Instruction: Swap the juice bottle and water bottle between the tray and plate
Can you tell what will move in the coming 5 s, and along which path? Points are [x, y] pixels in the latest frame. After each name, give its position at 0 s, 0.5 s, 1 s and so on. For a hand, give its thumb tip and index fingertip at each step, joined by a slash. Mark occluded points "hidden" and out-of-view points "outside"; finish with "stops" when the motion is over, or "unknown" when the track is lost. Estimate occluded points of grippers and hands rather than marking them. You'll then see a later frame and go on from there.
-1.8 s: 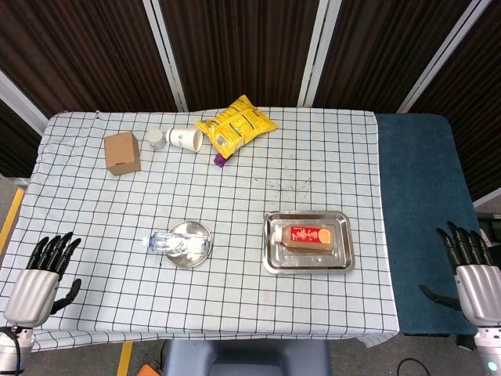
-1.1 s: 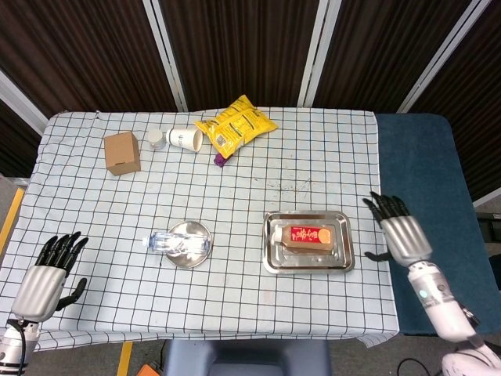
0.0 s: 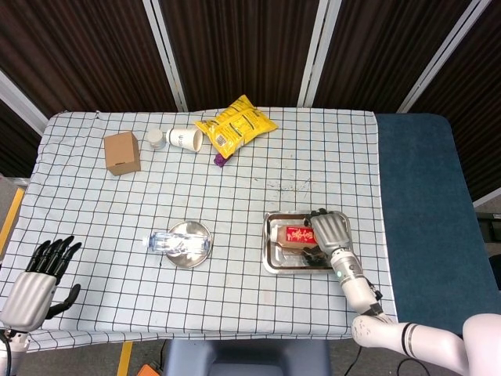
juice bottle with red label: [301, 237] [298, 236] [273, 201] [240, 197] [226, 198] stops
clear water bottle: [177, 243] [177, 243] [177, 243] [177, 243] [177, 243] [177, 243] [177, 243] [177, 242] [194, 244] [221, 264] [239, 285]
left robot hand: [78, 284]/[81, 243] [76, 284]/[78, 242] [73, 278]/[72, 236] [71, 272]/[70, 231] [77, 274]/[78, 234] [106, 268]/[113, 230] [150, 260]/[162, 225] [170, 255]/[180, 227] [189, 256]/[197, 231] [214, 275]/[224, 251] [231, 296]/[247, 265]
right robot hand: [304, 250]/[305, 219] [301, 250]/[305, 220] [276, 215]/[282, 184] [242, 206]/[246, 173] [236, 212]/[237, 168] [321, 247]/[328, 194] [407, 280]/[420, 224] [406, 283]/[417, 226] [403, 284]/[413, 227] [406, 284]/[416, 226] [409, 284]/[419, 227]

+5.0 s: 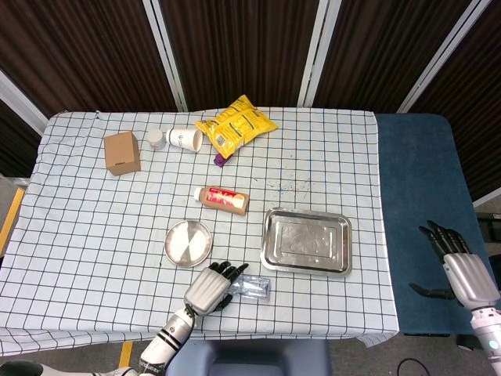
juice bottle with red label: [222, 199] [222, 199] [222, 199] [222, 200] [218, 199] [211, 211] [172, 231] [165, 239] [172, 240] [179, 240] [179, 240]
left robot hand: [231, 296]/[247, 265] [228, 269]/[245, 236] [223, 234]/[239, 202] [224, 213]/[237, 186] [225, 212]/[236, 189] [218, 224]/[230, 200] [180, 245]/[192, 220] [173, 253]/[184, 228] [183, 255]/[198, 228] [187, 253]/[204, 222] [110, 262]/[115, 223]
right robot hand: [409, 284]/[419, 227] [413, 283]/[423, 226] [415, 282]/[426, 226] [418, 282]/[429, 226] [416, 284]/[425, 228] [408, 290]/[414, 233] [400, 297]/[403, 239] [400, 295]/[405, 238] [400, 294]/[406, 237] [394, 295]/[398, 237] [338, 304]/[330, 248]

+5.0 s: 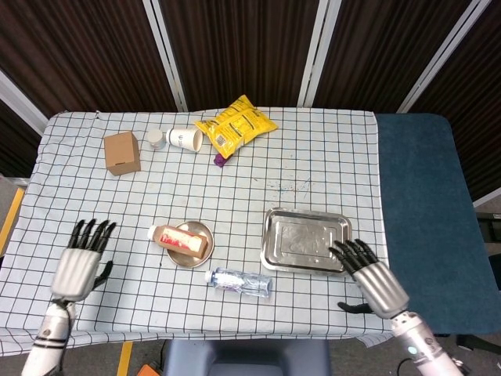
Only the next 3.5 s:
clear water bottle: [240, 282] [240, 282] [239, 283] [250, 267] [292, 239] [321, 228] [328, 232] [328, 239]
left robot hand: [110, 262]/[115, 223] [76, 275]/[77, 236] [75, 275]/[76, 235] [76, 277]/[77, 236] [86, 278]/[90, 239] [91, 278]/[95, 240] [89, 280]/[93, 242] [88, 283]/[92, 244]
right robot hand: [338, 304]/[330, 248] [254, 311]/[243, 269] [245, 302]/[241, 267] [252, 282]/[253, 249] [294, 254]/[297, 223] [322, 250]/[322, 210] [356, 270]/[360, 218] [398, 289]/[414, 234]

